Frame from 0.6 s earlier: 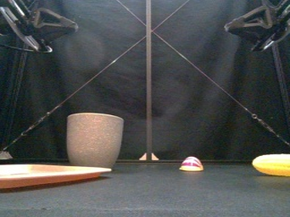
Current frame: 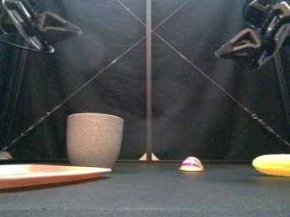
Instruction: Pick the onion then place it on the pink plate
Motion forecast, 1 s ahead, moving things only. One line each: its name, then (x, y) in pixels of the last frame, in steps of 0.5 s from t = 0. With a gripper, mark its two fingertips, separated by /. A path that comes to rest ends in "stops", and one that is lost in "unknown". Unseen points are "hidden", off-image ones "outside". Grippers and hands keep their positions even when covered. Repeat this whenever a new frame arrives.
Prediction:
left gripper: (81, 31)/(79, 34) (81, 35)/(80, 37) (81, 37)/(79, 39)
right gripper: (216, 53)/(217, 55) (205, 61)/(202, 79) (191, 118)/(193, 128)

